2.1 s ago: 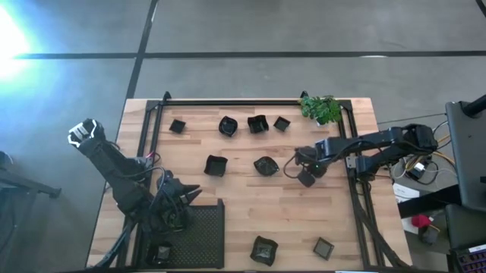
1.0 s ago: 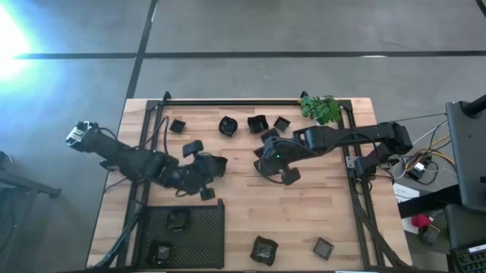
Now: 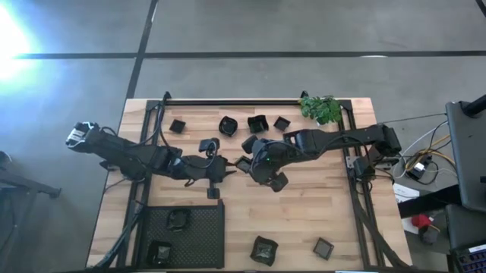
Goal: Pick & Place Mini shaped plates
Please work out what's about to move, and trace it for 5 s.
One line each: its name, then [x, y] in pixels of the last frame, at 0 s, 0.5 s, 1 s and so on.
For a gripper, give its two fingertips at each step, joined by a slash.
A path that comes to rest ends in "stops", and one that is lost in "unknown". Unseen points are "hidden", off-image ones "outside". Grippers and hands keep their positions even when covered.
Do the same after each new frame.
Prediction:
small black square dish: [244, 165] [243, 166] [243, 167] [242, 168] [239, 166] [222, 184] [212, 214] [205, 236] [204, 245] [204, 250] [204, 252]
robot's left gripper: [236, 165]/[236, 169] [240, 169]/[240, 174] [239, 173]/[239, 173] [240, 174]/[240, 174] [238, 173]/[238, 173] [219, 191]/[219, 191] [200, 225]/[200, 225] [205, 248]/[205, 248] [205, 253]/[205, 253] stops
robot's right gripper: [249, 171]/[249, 171] [247, 174]/[247, 174] [247, 173]/[247, 173] [248, 175]/[246, 173] [252, 172]/[249, 168] [269, 163]/[267, 159] [282, 156]/[280, 151] [287, 153]/[285, 149] stops

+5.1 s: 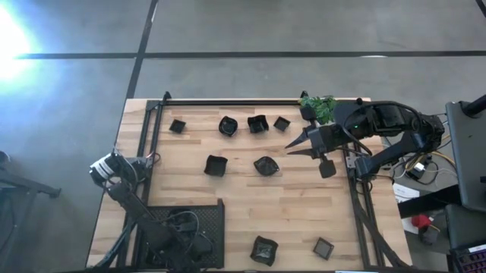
robot's left gripper: [204, 255]/[204, 255] [203, 255]/[203, 257] [202, 258]/[202, 262] [193, 237]/[195, 240] [190, 191]/[192, 193] [190, 165]/[194, 166] [201, 159]/[204, 160] [204, 162]/[207, 163] [206, 164]/[209, 164] [208, 168]/[208, 168] [203, 167]/[203, 167]

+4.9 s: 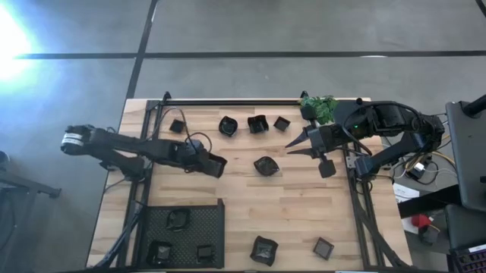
black wavy square bowl: [214, 165] [198, 199] [183, 229] [171, 247] [167, 251] [165, 253] hidden hidden hidden hidden hidden
robot's left gripper: [206, 165]/[206, 165] [196, 190]/[196, 190] [170, 230]/[170, 230] [161, 247]/[161, 247] [161, 246]/[161, 246] [161, 249]/[161, 249] [161, 246]/[161, 246] stops

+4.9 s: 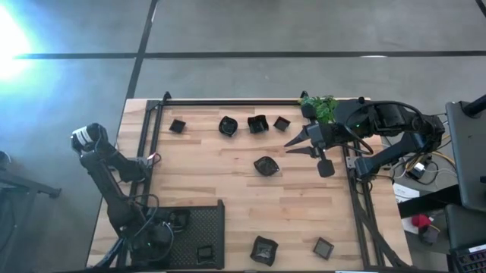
robot's left gripper: [160, 245]/[160, 245] [160, 245]/[160, 245] [160, 245]/[160, 245] [159, 243]/[159, 243] [159, 243]/[159, 243] [161, 242]/[161, 243] [161, 242]/[161, 244] [161, 247]/[161, 248] [188, 210]/[189, 212] [205, 169]/[206, 169] [206, 148]/[207, 148]
robot's right gripper: [286, 152]/[285, 148] [286, 152]/[285, 148] [286, 152]/[285, 148] [286, 152]/[285, 148] [286, 152]/[285, 148] [286, 152]/[285, 148] [286, 152]/[285, 147] [286, 152]/[284, 147] [285, 149]/[284, 145] [282, 142]/[282, 138] [281, 136]/[282, 133]

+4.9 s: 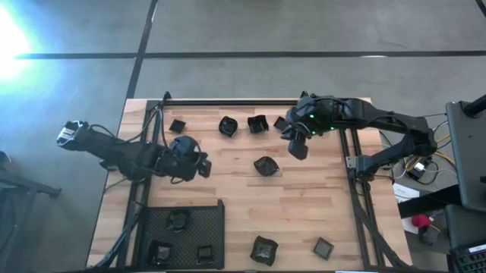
black leaf-shaped bowl: [228, 126] [228, 126] [228, 126] [228, 126] [228, 126] [228, 126] [228, 126] [229, 126] [229, 127] [225, 130] [214, 141]
robot's left gripper: [206, 153]/[207, 154] [203, 135]/[205, 136] [202, 129]/[207, 130] [214, 129]/[219, 130] [216, 131]/[220, 130] [215, 132]/[218, 131] [220, 132]/[223, 130] [221, 133]/[224, 131] [222, 131]/[222, 131] [217, 131]/[217, 131] [207, 132]/[207, 132]
robot's right gripper: [281, 137]/[281, 134] [277, 134]/[278, 132] [265, 131]/[267, 129] [265, 130]/[267, 128] [267, 127]/[269, 125] stops

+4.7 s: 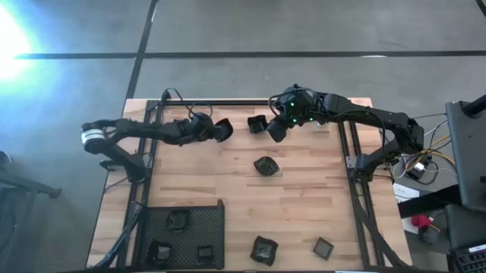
black leaf-shaped bowl: [222, 130] [208, 148] [194, 165] [185, 190] [181, 209] [179, 217] stops
robot's left gripper: [214, 130]/[214, 130] [199, 138]/[199, 138] [184, 159]/[184, 159] [181, 181]/[181, 181] [174, 208]/[174, 208] [173, 210]/[173, 210] [171, 212]/[171, 212] [171, 212]/[172, 213] [169, 214]/[171, 216] [176, 204]/[178, 205] [189, 174]/[191, 174]

